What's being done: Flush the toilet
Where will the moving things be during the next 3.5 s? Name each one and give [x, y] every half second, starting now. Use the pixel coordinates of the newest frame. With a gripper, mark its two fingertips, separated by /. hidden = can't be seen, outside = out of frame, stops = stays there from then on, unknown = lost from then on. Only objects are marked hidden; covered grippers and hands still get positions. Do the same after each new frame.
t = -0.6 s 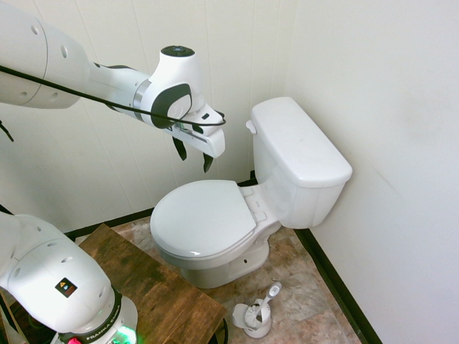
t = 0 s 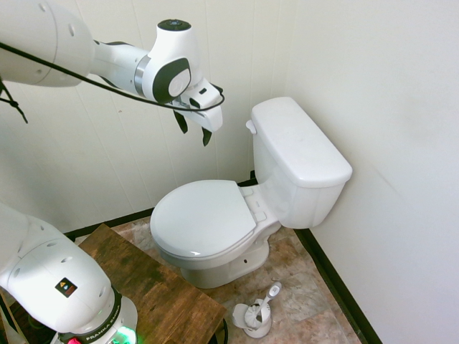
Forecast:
robot gripper: [184, 133]/[204, 146] [203, 125]/[220, 138] [222, 116]/[236, 130] [241, 108]/[251, 122] [246, 113]/[252, 120] [248, 120]/[251, 124] [248, 124]/[250, 126] [248, 125]/[250, 127]

